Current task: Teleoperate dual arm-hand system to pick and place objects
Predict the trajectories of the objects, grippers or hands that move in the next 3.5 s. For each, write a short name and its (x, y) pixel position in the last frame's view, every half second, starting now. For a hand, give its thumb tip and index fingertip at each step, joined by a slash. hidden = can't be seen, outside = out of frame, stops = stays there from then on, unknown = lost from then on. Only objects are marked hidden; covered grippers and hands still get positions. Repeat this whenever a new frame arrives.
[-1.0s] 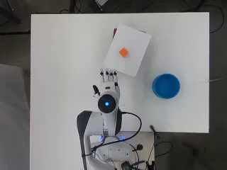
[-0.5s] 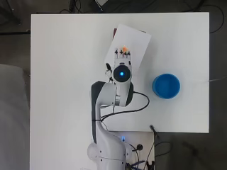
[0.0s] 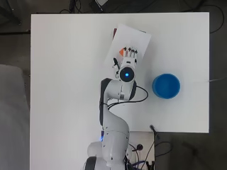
orange cube: (124, 52) (124, 55) (146, 62) (174, 84) (170, 89) (167, 85) (170, 83) (170, 83)
robot hand: (115, 58)/(125, 47) (123, 60)/(128, 51) (143, 67)/(150, 60) (171, 88)/(179, 81) (167, 93)/(174, 87) (160, 86)/(173, 82) (143, 82)/(165, 76) (124, 85)/(143, 72)

